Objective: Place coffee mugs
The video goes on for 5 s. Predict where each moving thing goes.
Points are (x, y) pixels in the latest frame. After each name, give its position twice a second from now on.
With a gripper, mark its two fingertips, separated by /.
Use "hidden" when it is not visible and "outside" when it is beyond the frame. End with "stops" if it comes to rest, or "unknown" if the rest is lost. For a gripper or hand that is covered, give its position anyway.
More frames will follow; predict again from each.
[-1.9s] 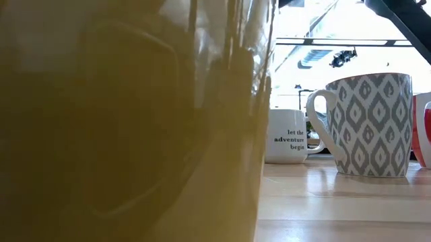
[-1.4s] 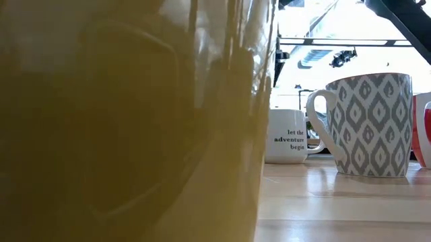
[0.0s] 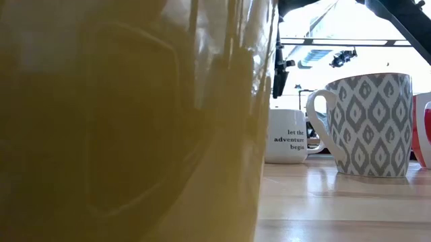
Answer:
robot's left gripper: (167, 30)/(161, 20) (167, 31)/(161, 20) (167, 30)/(161, 20) (167, 30)/(161, 20) (167, 30)/(161, 20) (167, 30)/(161, 20) (167, 31)/(161, 20) (166, 32)/(160, 22) (166, 33)/(160, 22) (164, 36)/(159, 24) (146, 31)/(135, 11)
robot's right gripper: (277, 97)/(280, 96) (283, 101)/(286, 99) (277, 104)/(280, 102) (268, 104)/(271, 103) (263, 104)/(267, 103) (261, 104)/(264, 103) (258, 104)/(262, 103) (266, 105)/(269, 104) (273, 100)/(274, 99) (274, 58)/(272, 59) (290, 1)/(288, 6)

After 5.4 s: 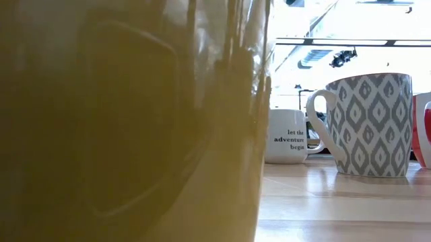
robot's left gripper: outside outside outside outside outside outside outside outside outside (40, 37)/(40, 37) (163, 51)/(164, 50)
robot's right gripper: (294, 0)/(290, 5) outside/(286, 3) outside/(286, 3) (293, 0)/(289, 4) (293, 0)/(289, 4) (293, 0)/(289, 4) (293, 0)/(289, 4) (293, 0)/(289, 4) (296, 2)/(292, 6) (297, 3)/(294, 6) (301, 4)/(297, 8)

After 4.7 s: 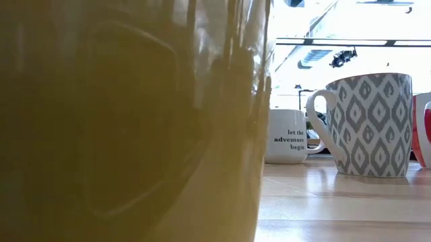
robot's left gripper: (102, 42)/(102, 41) (189, 64)/(189, 63) (216, 89)/(216, 88) (224, 101)/(224, 101) (222, 104)/(223, 103) (221, 106)/(224, 103) (224, 69)/(229, 62) outside outside outside outside
robot's right gripper: (299, 3)/(295, 7) (300, 5)/(297, 9) (300, 7)/(296, 10) (299, 7)/(295, 9) (299, 7)/(295, 9) (299, 7)/(295, 9) (300, 7)/(296, 10) (301, 7)/(297, 10) outside outside (366, 7)/(356, 16)

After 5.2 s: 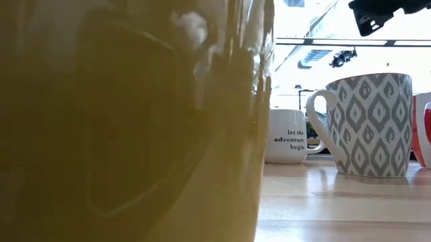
robot's right gripper: outside/(350, 4) (350, 2)/(341, 10) (348, 15)/(341, 23) (351, 22)/(344, 29) (354, 29)/(347, 36) (356, 37)/(349, 43) (358, 41)/(351, 47) (358, 42)/(351, 48) (359, 44)/(352, 49) (360, 45)/(353, 50) (362, 46)/(355, 52)

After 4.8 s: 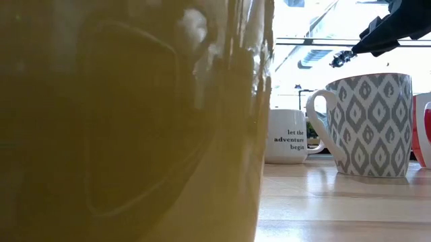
robot's left gripper: outside outside (73, 80)/(73, 80) (129, 72)/(129, 72) (168, 75)/(168, 75) (173, 86)/(173, 86) (176, 81)/(176, 81) (181, 93)/(181, 93) (179, 112)/(179, 112) (183, 113)/(183, 113) (184, 114)/(184, 114)
robot's right gripper: (362, 45)/(354, 51) (363, 48)/(356, 54) (363, 48)/(356, 54) (363, 49)/(356, 54) (365, 50)/(357, 55) (368, 51)/(360, 56) (369, 51)/(361, 57) (370, 52)/(362, 58) stops

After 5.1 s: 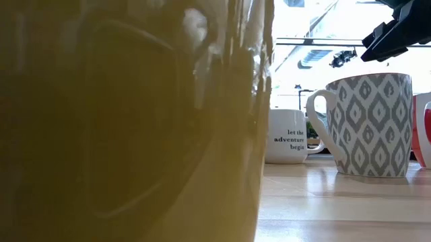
robot's left gripper: (185, 114)/(185, 114) (187, 119)/(188, 119) (185, 119)/(186, 118) (180, 112)/(181, 111) (182, 78)/(183, 75) (145, 15)/(141, 8) (69, 31)/(59, 22) (69, 34)/(51, 17) (62, 46)/(41, 28) (66, 51)/(45, 33) (67, 47)/(46, 29)
robot's right gripper: (373, 53)/(364, 59) (376, 53)/(366, 59) (376, 53)/(366, 59) (379, 53)/(369, 59) (378, 50)/(368, 57) (372, 49)/(364, 56) (361, 42)/(355, 50) (341, 22)/(336, 30) outside outside outside

